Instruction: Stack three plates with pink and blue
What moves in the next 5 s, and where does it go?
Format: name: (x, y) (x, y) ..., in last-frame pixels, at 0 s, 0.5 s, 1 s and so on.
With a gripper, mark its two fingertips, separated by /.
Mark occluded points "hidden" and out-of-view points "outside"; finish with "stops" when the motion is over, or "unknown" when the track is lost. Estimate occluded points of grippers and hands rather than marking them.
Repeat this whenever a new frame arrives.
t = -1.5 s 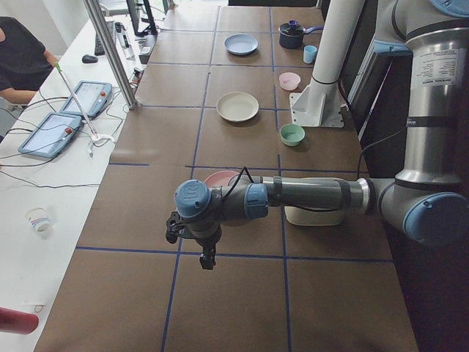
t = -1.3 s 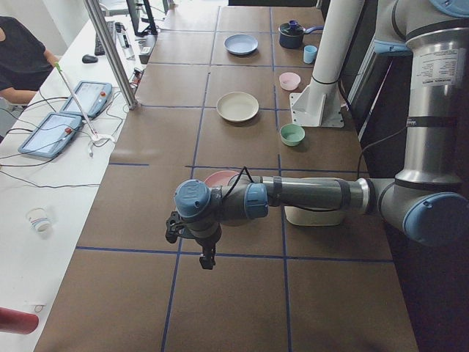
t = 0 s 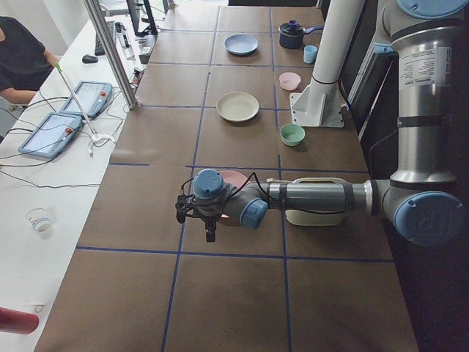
pink plate: (228, 193) (228, 193) (228, 193) (228, 193) (228, 193) (228, 193) (224, 180) (221, 163) (219, 139) (217, 116) (223, 110)
left gripper: (210, 242)/(211, 236) (219, 236)/(219, 230) (225, 232)/(226, 226) (227, 231)/(227, 225) (227, 229)/(228, 223) (228, 225)/(229, 220) (224, 216)/(225, 212) (223, 199)/(223, 196) (225, 168)/(225, 165) (227, 137)/(227, 135) (234, 127)/(234, 125)

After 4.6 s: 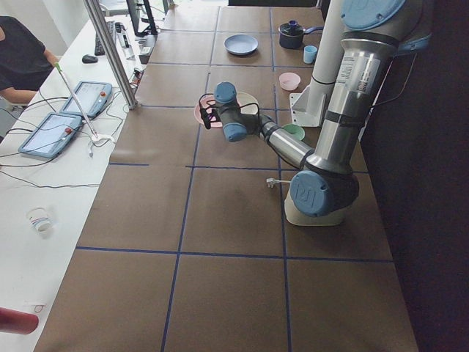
pink plate: (216, 111) (224, 110) (233, 108) (237, 107) stops
left gripper: (227, 131)/(227, 129) (236, 126)/(236, 124) (245, 120)/(244, 118) (248, 118)/(247, 115) (246, 118)/(244, 114) (244, 122)/(243, 118) (243, 126)/(242, 122) (242, 130)/(241, 127) (238, 138)/(237, 134) (232, 148)/(232, 144) (218, 177)/(218, 172)
right gripper: outside outside outside outside (229, 12)/(229, 10) (232, 19)/(232, 16) (235, 27)/(235, 24) (238, 35)/(239, 33) (240, 38)/(240, 35) (240, 38)/(240, 36) (235, 37)/(235, 34)

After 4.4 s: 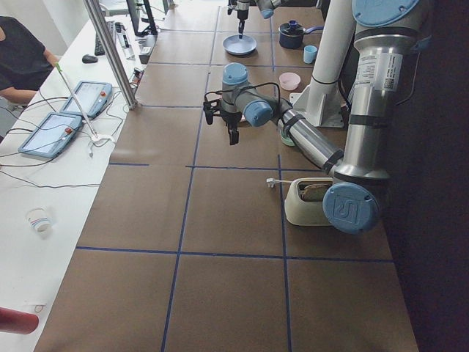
blue plate: (240, 45) (233, 44) (227, 42) (223, 51) (220, 69) (223, 83) (230, 93) (237, 103) stops
left gripper: (234, 145)/(233, 141) (219, 174)/(220, 170) (205, 203)/(206, 198) (197, 223)/(198, 218) (194, 235)/(196, 230) (193, 240)/(195, 235) (193, 240)/(195, 235) (193, 241)/(195, 235) (194, 242)/(196, 236) (195, 251)/(196, 245) (195, 261)/(196, 255)
right gripper: (240, 38)/(240, 36) (235, 37)/(235, 34) (230, 35)/(230, 33) (227, 43)/(227, 41) (224, 60)/(224, 58) (226, 72)/(226, 70) (233, 80)/(233, 78) (240, 88)/(240, 85) (239, 85)/(240, 81) (228, 60)/(229, 57) (216, 34)/(217, 31)

